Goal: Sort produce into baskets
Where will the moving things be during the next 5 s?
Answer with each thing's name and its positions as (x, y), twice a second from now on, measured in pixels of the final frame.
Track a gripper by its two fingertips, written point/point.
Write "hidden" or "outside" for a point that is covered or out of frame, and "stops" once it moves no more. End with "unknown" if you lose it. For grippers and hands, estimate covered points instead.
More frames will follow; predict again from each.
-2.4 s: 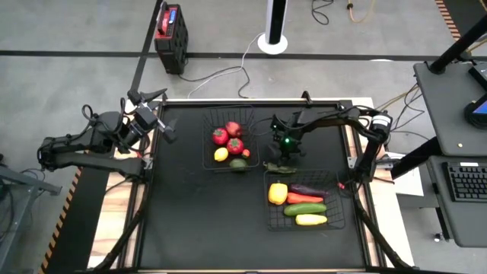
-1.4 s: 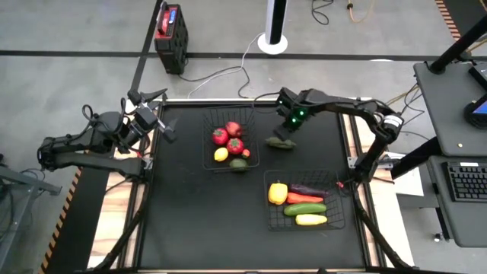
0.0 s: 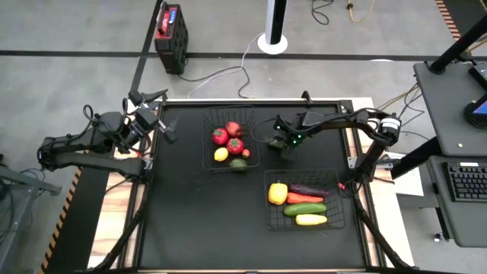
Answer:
dark green bumpy gourd: (282, 143) (283, 148) (284, 153) (300, 191) (303, 194) (303, 192) (303, 198) stops
left gripper: (167, 90)/(177, 119) (169, 91)/(181, 115) (170, 92)/(184, 111) (187, 107)/(197, 126) (196, 114)/(204, 132) (203, 118)/(210, 137) (208, 125)/(214, 145) (201, 126)/(202, 148) (174, 124)/(178, 146) (173, 126)/(176, 147) (181, 130)/(184, 150)
right gripper: (279, 139)/(281, 147) (281, 143)/(282, 153) (283, 148)/(284, 158) (296, 187)/(297, 196) (299, 190)/(300, 199) (299, 188)/(301, 198) (297, 191)/(300, 202) (284, 177)/(291, 191) (286, 156)/(292, 166) (305, 155)/(311, 163) (312, 155)/(315, 161)

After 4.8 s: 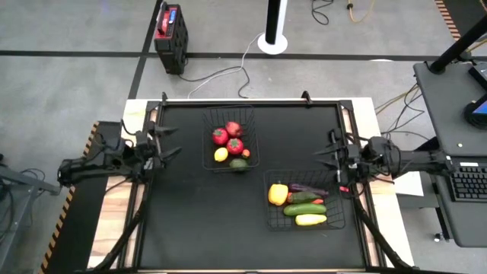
left gripper: (179, 129)/(182, 148) (183, 132)/(187, 152) (187, 136)/(192, 155) stops

